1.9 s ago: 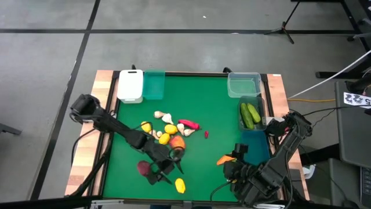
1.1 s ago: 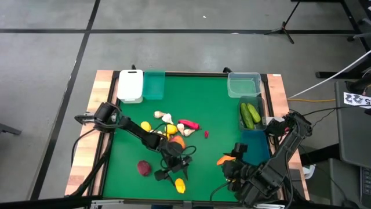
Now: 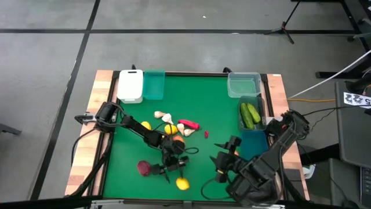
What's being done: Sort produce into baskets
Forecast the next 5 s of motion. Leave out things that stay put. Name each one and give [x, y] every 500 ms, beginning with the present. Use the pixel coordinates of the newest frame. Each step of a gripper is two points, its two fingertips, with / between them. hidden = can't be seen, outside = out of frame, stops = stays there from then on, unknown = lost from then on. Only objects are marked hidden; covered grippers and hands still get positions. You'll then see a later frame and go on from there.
yellow lemon: [183, 183] [185, 183] [187, 182] [187, 182] [188, 178] [189, 170] [190, 163] [191, 162] [183, 130] [157, 92] [134, 86]
red apple: [177, 143] [177, 143] [177, 143] [177, 143] [177, 143] [176, 142] [173, 141] [170, 145] [168, 148] stops
robot's left gripper: [181, 178]/[170, 182] [191, 174]/[181, 181] [187, 186]/[177, 192] [196, 183]/[188, 194] [194, 176]/[190, 187] [195, 161]/[193, 172] [194, 161]/[193, 171] [197, 160]/[196, 169] [195, 129]/[196, 138] [151, 77]/[158, 82] [130, 76]/[138, 77]
robot's right gripper: [210, 155]/[215, 144] [206, 146]/[212, 135] [206, 148]/[212, 137] [208, 151]/[213, 141] [208, 149]/[213, 138] [208, 146]/[213, 135] [208, 146]/[213, 135] [208, 146]/[213, 136] [214, 150]/[219, 137] [223, 163]/[227, 149] [224, 165]/[228, 151]

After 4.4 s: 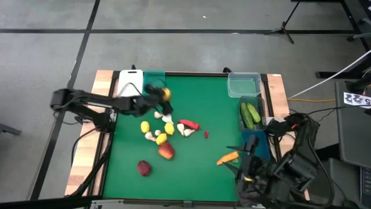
yellow lemon: [165, 94] [136, 86] [136, 88] [137, 83] stops
yellow lemon: [145, 127] [145, 127] [145, 127] [145, 127] [145, 127] [146, 127] [148, 128] [152, 129] [163, 126] [179, 125] [182, 128]
yellow lemon: [161, 138] [161, 138] [161, 138] [161, 138] [161, 138] [161, 138] [161, 138] [162, 138] [169, 137] [181, 147] [181, 147]
garlic bulb: [150, 136] [150, 136] [150, 136] [150, 136] [150, 136] [150, 137] hidden hidden hidden [180, 138] [179, 138]
robot's left gripper: [164, 87]/[170, 93] [134, 74]/[142, 76] [132, 79]/[141, 81] [150, 89]/[157, 95] [146, 112]/[152, 119] [143, 122]/[151, 128] [145, 126]/[153, 130] [150, 126]/[156, 130] [160, 117]/[166, 122] [183, 122]/[187, 130] [188, 131]/[188, 141]
robot's right gripper: [222, 162]/[227, 147] [223, 164]/[227, 149] [224, 165]/[227, 150] [222, 164]/[226, 149] [217, 156]/[222, 144] [216, 156]/[221, 144] [216, 156]/[221, 144] [216, 156]/[221, 144] [216, 155]/[221, 143] [213, 147]/[221, 135] [209, 139]/[218, 129]

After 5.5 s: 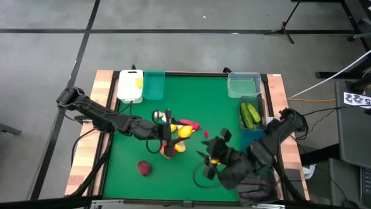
yellow lemon: [185, 132] [184, 128] [183, 126] [183, 126] [183, 125] [183, 125] [183, 128] [173, 119] [164, 110] [155, 101] [147, 91]
robot's left gripper: [190, 126]/[190, 136] [187, 123]/[187, 133] [186, 121]/[186, 130] [186, 121]/[186, 130] [187, 121]/[187, 130] [187, 121]/[187, 131] [186, 124]/[186, 135] [176, 116]/[177, 130] [152, 112]/[156, 126] [135, 97]/[144, 107] [131, 93]/[138, 103]
robot's right gripper: [196, 149]/[200, 141] [189, 133]/[198, 123] [184, 129]/[195, 120] [179, 128]/[190, 119] [178, 128]/[187, 120] [179, 128]/[186, 122] [180, 129]/[186, 123] [182, 128]/[189, 121] [171, 115]/[177, 109] [152, 100]/[156, 96] [139, 88]/[144, 84]

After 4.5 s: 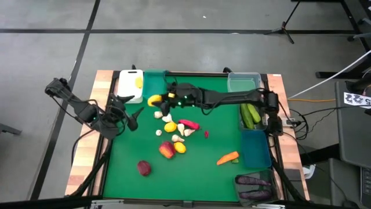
yellow lemon: [155, 101] [147, 91] [141, 83] [140, 83] [132, 77] [130, 79] stops
robot's left gripper: [135, 97]/[144, 107] [131, 93]/[138, 103] [130, 92]/[137, 102] [130, 92]/[137, 101] [130, 92]/[137, 102] [137, 104]/[144, 114] [155, 122]/[158, 133] stops
robot's right gripper: [152, 100]/[156, 96] [139, 88]/[144, 84] [139, 83]/[145, 80] [136, 82]/[143, 77] [141, 88]/[148, 82] [180, 102]/[184, 92] [181, 134]/[180, 121] [220, 112]/[222, 97] [219, 124]/[223, 111] [193, 126]/[197, 115] [170, 129]/[172, 118]

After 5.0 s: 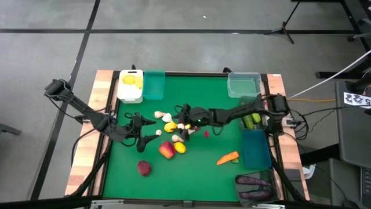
yellow lemon: [170, 127] [170, 127] [171, 122] [170, 119] [168, 115] stops
robot's left gripper: [157, 124]/[159, 135] [156, 124]/[158, 135] [155, 124]/[158, 135] [155, 124]/[158, 135] [153, 116]/[157, 127] [151, 112]/[151, 125] [153, 112]/[152, 126] [158, 109]/[157, 123] [161, 109]/[160, 123] [165, 109]/[163, 123] [165, 111]/[162, 125]
robot's right gripper: [170, 129]/[172, 118] [168, 132]/[169, 122] [169, 127]/[171, 118] [169, 126]/[171, 120] [164, 118]/[166, 111] [164, 121]/[164, 113] stops

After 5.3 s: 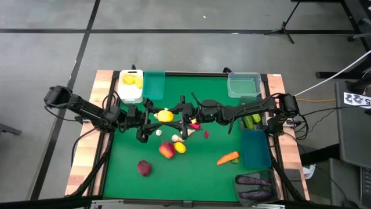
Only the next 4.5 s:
yellow lemon: [165, 116] [165, 116] [165, 117] [164, 112] [148, 91] [132, 88] [129, 92] [127, 96] stops
robot's left gripper: [165, 112]/[163, 124] [164, 113]/[163, 121] [164, 113]/[163, 121] [164, 113]/[163, 121] [144, 87]/[150, 90] [131, 81]/[138, 81] [132, 83]/[142, 84] [154, 97]/[160, 103] [154, 99]/[160, 106] [155, 100]/[160, 107]
robot's right gripper: [162, 121]/[162, 112] [162, 122]/[162, 113] [162, 122]/[163, 113] [164, 127]/[166, 113] [173, 133]/[174, 120] [174, 136]/[175, 123] [175, 142]/[175, 130] [177, 150]/[180, 138] [177, 153]/[181, 141] [178, 149]/[181, 142]

